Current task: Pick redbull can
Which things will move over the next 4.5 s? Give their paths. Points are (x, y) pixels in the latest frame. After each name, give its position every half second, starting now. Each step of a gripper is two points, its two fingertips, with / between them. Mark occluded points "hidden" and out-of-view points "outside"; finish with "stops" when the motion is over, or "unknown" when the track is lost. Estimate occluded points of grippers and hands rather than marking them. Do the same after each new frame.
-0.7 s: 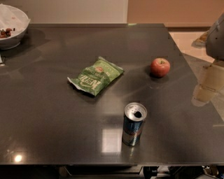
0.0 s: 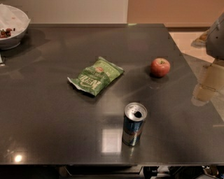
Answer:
blue and silver Red Bull can: (134, 124) (134, 124) (134, 124) (134, 124) (134, 124) (134, 124) (134, 126) (134, 130) (137, 125) (142, 113)
robot gripper: (192, 44)/(196, 103) (187, 48)/(193, 106) (171, 55)/(181, 116) (150, 66)/(164, 133) (134, 79)/(151, 150) (127, 85)/(146, 160) (124, 96)/(137, 155) (122, 108)/(128, 142) (125, 108)/(127, 131) (130, 97)/(133, 116)

